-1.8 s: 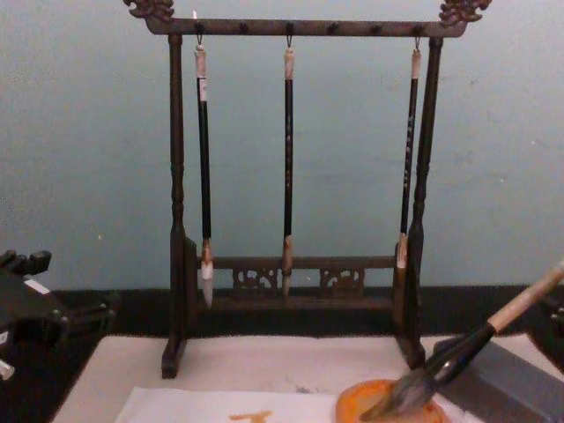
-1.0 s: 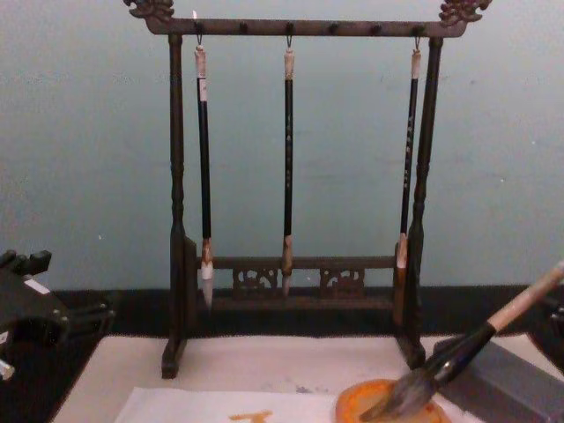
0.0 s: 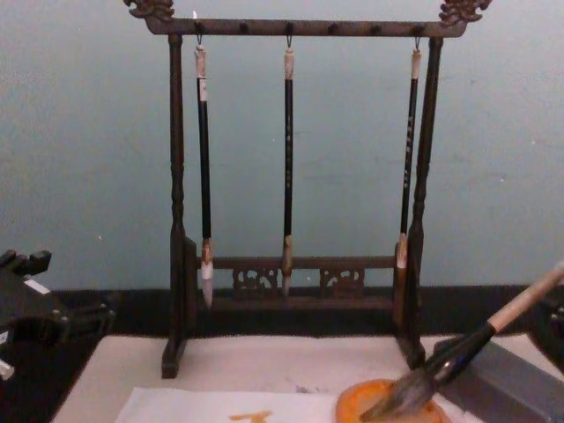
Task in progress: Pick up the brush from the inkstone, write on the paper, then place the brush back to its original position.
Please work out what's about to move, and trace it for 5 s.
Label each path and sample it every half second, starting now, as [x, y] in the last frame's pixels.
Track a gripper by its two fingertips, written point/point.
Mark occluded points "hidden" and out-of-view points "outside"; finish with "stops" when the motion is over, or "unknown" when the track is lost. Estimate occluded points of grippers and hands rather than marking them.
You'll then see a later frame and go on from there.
robot's right gripper: [546, 299]/outside [546, 299]/outside [544, 296]/outside [539, 280]/outside [524, 272]/outside [510, 271]/[559, 312] [503, 266]/[548, 312] [507, 267]/[550, 316] [505, 266]/[547, 315] [508, 270]/[544, 311] [519, 282]/[535, 301]

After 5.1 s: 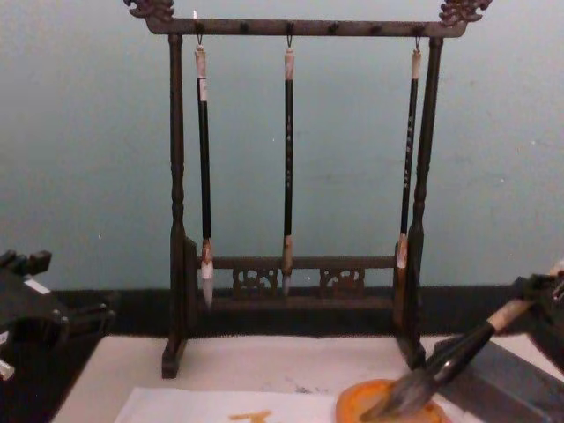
large calligraphy brush with wooden handle: [466, 346] [467, 345] [470, 340] [462, 289] [429, 237] [363, 224] [302, 244] [263, 265] [235, 276] [219, 289] [214, 302]
robot's right gripper: [521, 284]/[534, 299] [525, 287]/[533, 297] [524, 283]/[532, 293] [514, 233]/[521, 242] [470, 159]/[479, 165] [389, 140]/[398, 143] [317, 158]/[326, 159] [272, 180]/[282, 179] [239, 188]/[250, 185] [218, 204]/[229, 199] [213, 223]/[225, 217]

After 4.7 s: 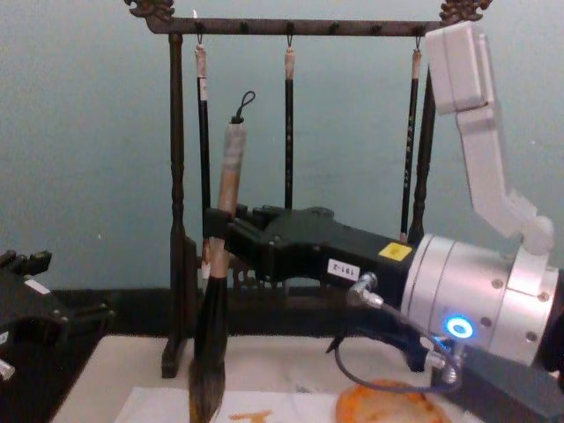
large calligraphy brush with wooden handle: [216, 297] [213, 305] [210, 313] [208, 322] [206, 335] [204, 341] [231, 273] [302, 203] [379, 199] [434, 233] [459, 278]
robot's right gripper: [215, 213]/[226, 208] [210, 221]/[221, 215] [206, 227]/[218, 221] [203, 241]/[214, 235] [197, 246]/[208, 238] [196, 254]/[208, 246] [222, 185]/[234, 179] [324, 106]/[334, 106] [437, 121]/[445, 128] [488, 166]/[494, 175] [515, 221]/[521, 231]

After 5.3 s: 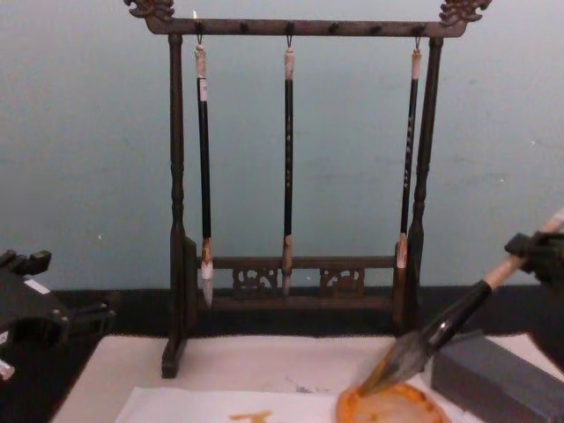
large calligraphy brush with wooden handle: [465, 303] [469, 320] [470, 331] [468, 334] [466, 338] [464, 343] stops
robot's right gripper: [521, 244]/[526, 254] [527, 266]/[533, 277] [527, 275]/[533, 286] [524, 281]/[530, 292] [524, 280]/[530, 291] [514, 267]/[534, 302] [510, 256]/[541, 313] [518, 262]/[550, 319] [540, 262]/outside [498, 243]/[562, 264] [458, 293]/[533, 271]

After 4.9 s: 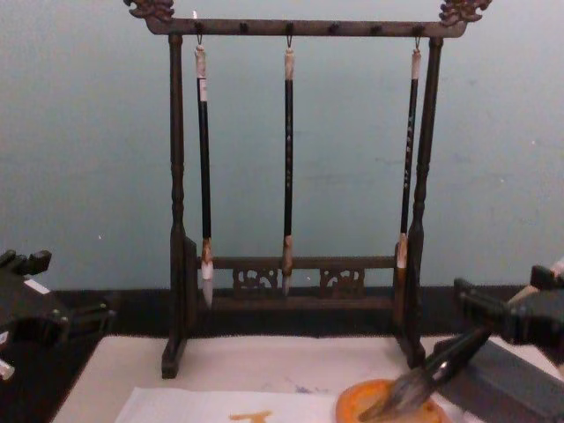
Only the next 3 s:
robot's right gripper: [461, 283]/[536, 268] [454, 324]/[529, 292] [457, 337]/[532, 303] stops

